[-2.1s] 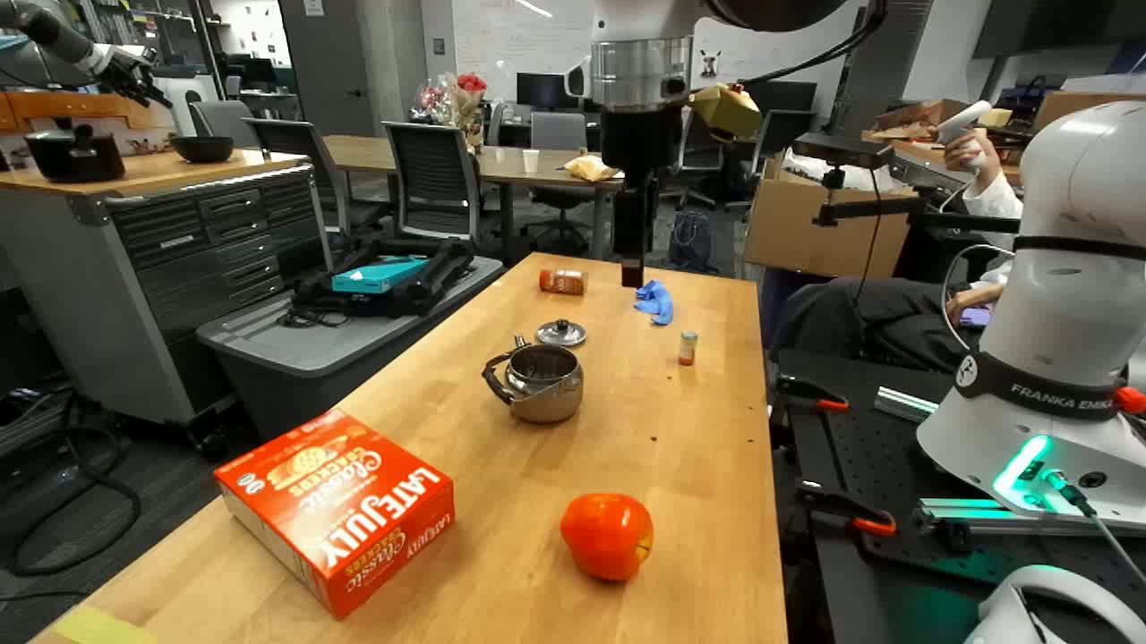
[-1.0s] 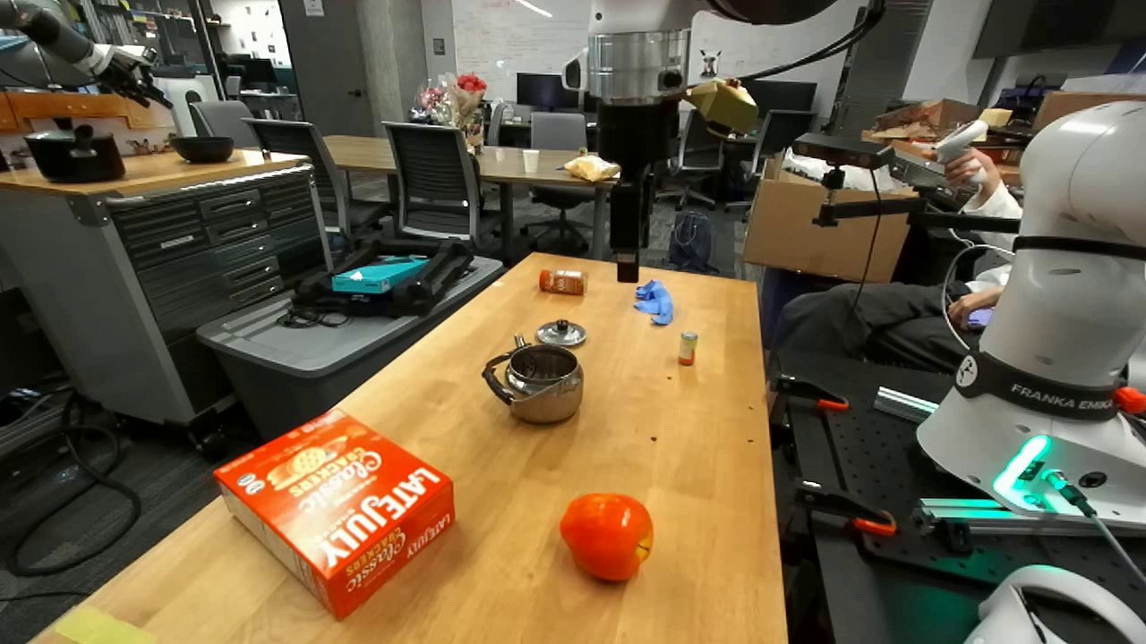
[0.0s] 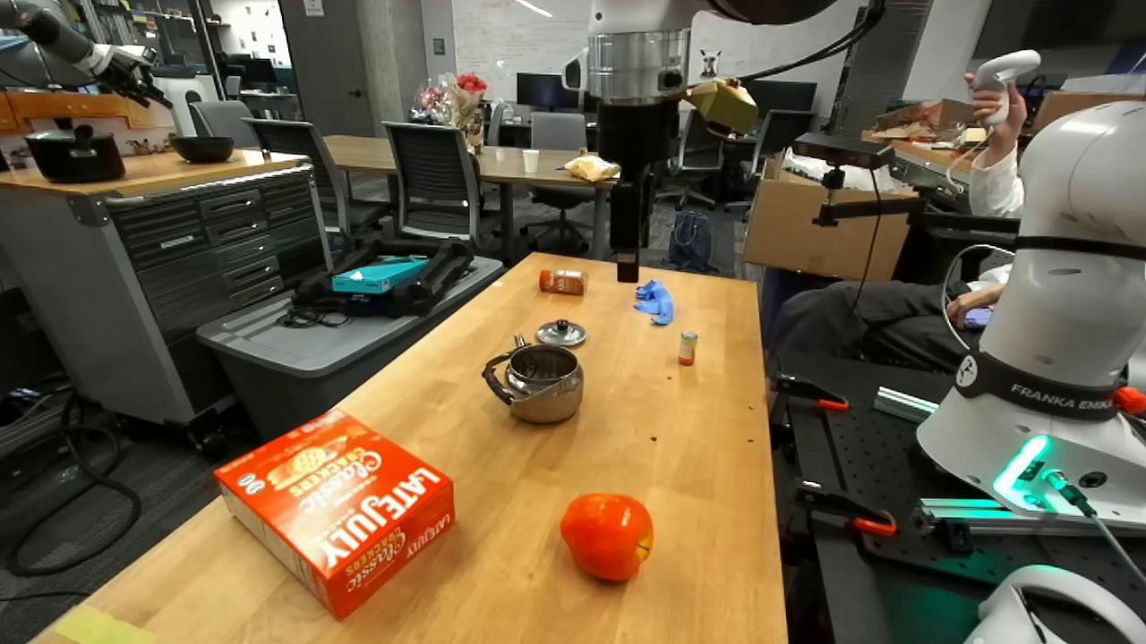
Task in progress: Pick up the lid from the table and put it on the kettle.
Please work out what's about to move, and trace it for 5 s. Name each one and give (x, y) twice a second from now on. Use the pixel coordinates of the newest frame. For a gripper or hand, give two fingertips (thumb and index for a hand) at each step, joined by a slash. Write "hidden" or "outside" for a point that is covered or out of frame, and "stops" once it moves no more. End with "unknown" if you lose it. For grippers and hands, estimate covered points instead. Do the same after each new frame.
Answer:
human hand (holding white controller) on the left: (1003, 86)/(969, 77) (971, 96)/(944, 87) (937, 117)/(911, 122) (914, 145)/(892, 147) (909, 173)/(890, 177) (918, 194)/(900, 199) (916, 207)/(898, 213) (913, 220)/(895, 226) (910, 228)/(892, 236) (906, 229)/(888, 238) (911, 216)/(890, 224)
gripper: (637, 246)/(628, 278) (624, 240)/(608, 269) (614, 230)/(590, 252) (599, 229)/(570, 247) (591, 244)/(558, 259) (587, 265)/(552, 280) (584, 271)/(547, 284) (588, 283)/(552, 295) (591, 292)/(555, 304) stops

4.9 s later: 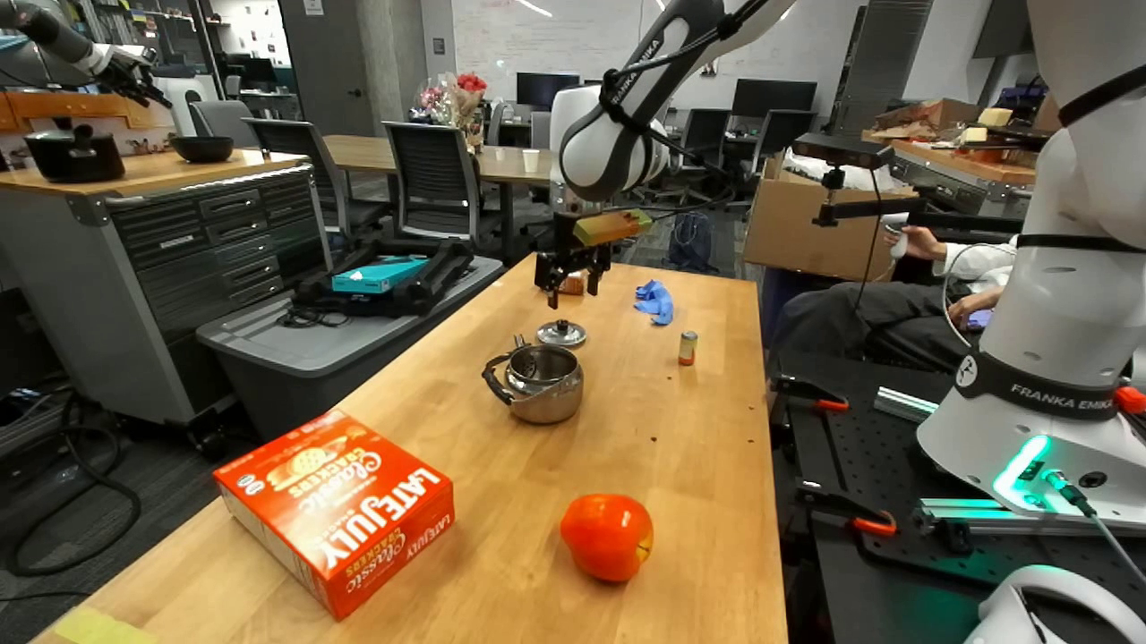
human hand (holding white controller) on the left: (906, 227)/(886, 236) (923, 186)/(901, 191) (937, 132)/(910, 134) (933, 145)/(909, 148) (927, 154)/(902, 161) (925, 155)/(900, 162) (924, 157)/(899, 165) (928, 148)/(903, 156) (933, 120)/(908, 136) (944, 103)/(918, 116) (955, 87)/(928, 95)
gripper: (591, 294)/(555, 307) (589, 294)/(554, 307) (590, 295)/(555, 308) (590, 301)/(553, 314) (592, 311)/(553, 323) (589, 317)/(556, 328) (577, 320)/(565, 324) (576, 320)/(564, 323) (573, 317)/(561, 321) (562, 309)/(549, 312) (555, 304)/(542, 308)

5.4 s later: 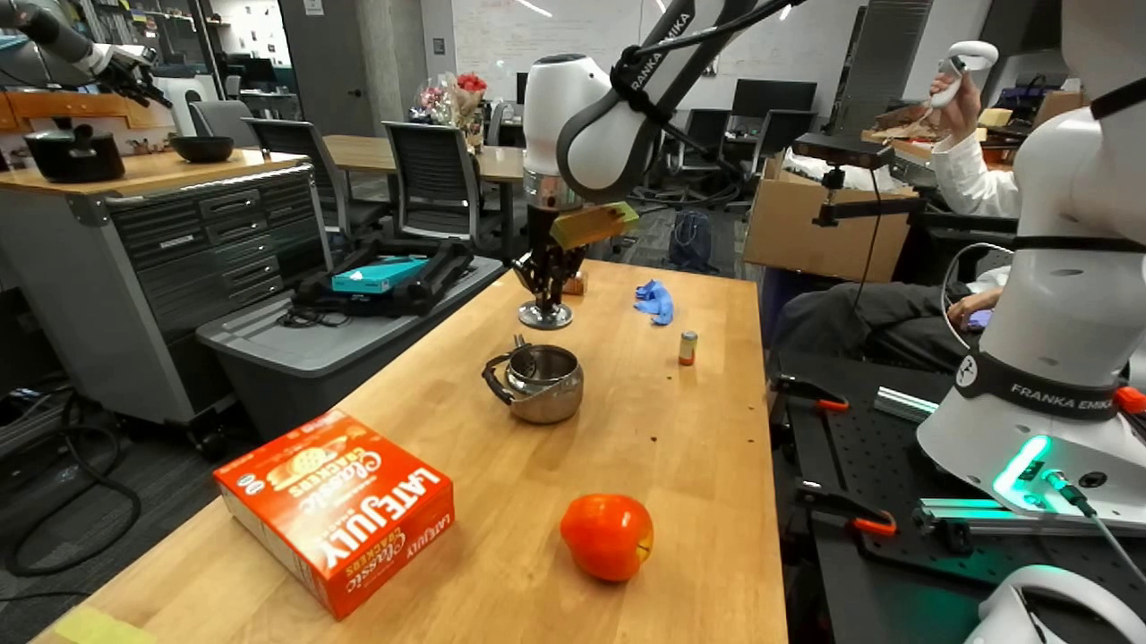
small metal lid with black knob: (544, 313) (548, 306) (542, 316) (535, 328) (540, 344) (545, 353) (550, 359) (554, 364) (555, 368) stops
human hand (holding white controller) on the left: (963, 73)/(937, 79) (968, 63)/(940, 70) (966, 64)/(936, 70) (971, 69)/(940, 74) (984, 66)/(953, 72) (996, 61)/(964, 69) (1006, 57)/(973, 65) (1013, 54)/(979, 62) (1017, 54)/(983, 62) (1021, 54)/(987, 61) (1006, 61)/(971, 69)
gripper: (554, 302)/(542, 307) (556, 294)/(544, 300) (552, 298)/(542, 306) (542, 313)/(533, 322) (548, 330)/(540, 340) (555, 338)/(549, 349) (555, 340)/(550, 351) (560, 347)/(555, 358) (560, 350)/(555, 361) (559, 353)/(555, 365) (568, 355)/(564, 367)

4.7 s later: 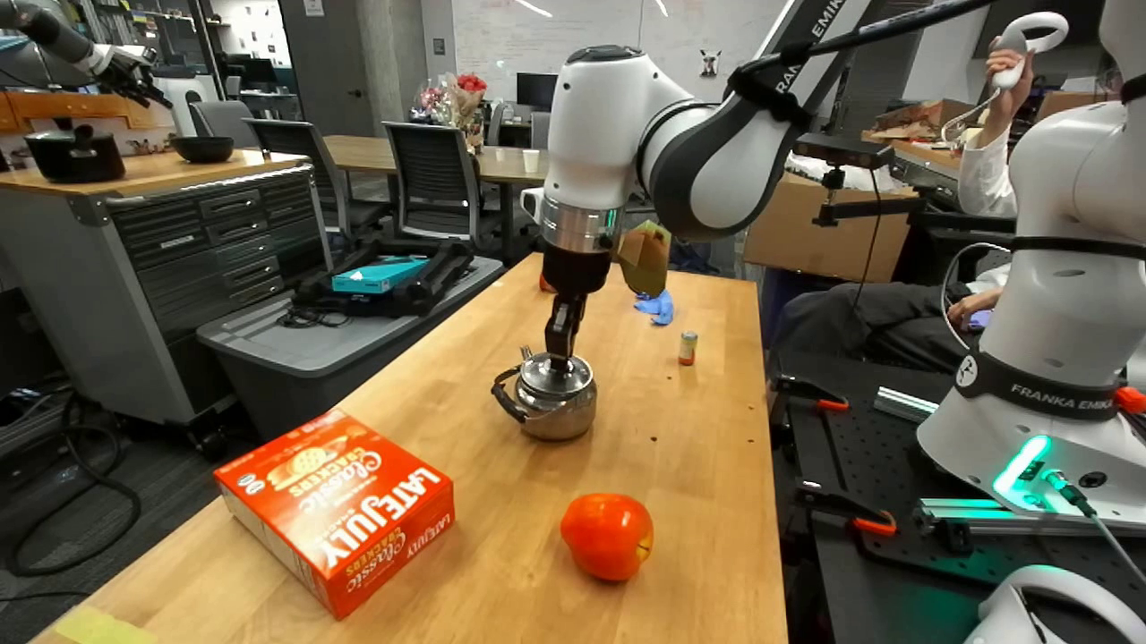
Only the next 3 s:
human hand (holding white controller) on the left: (1022, 54)/(988, 61) (996, 67)/(962, 75) (996, 60)/(962, 62) (1011, 41)/(975, 34) (1021, 23)/(983, 18) (1012, 13)/(971, 10) (1016, 21)/(973, 17)
gripper: (562, 355)/(558, 367) (571, 354)/(567, 366) (579, 350)/(574, 361) (584, 331)/(568, 357) (590, 309)/(571, 338) (618, 284)/(601, 312) (654, 263)/(643, 290)

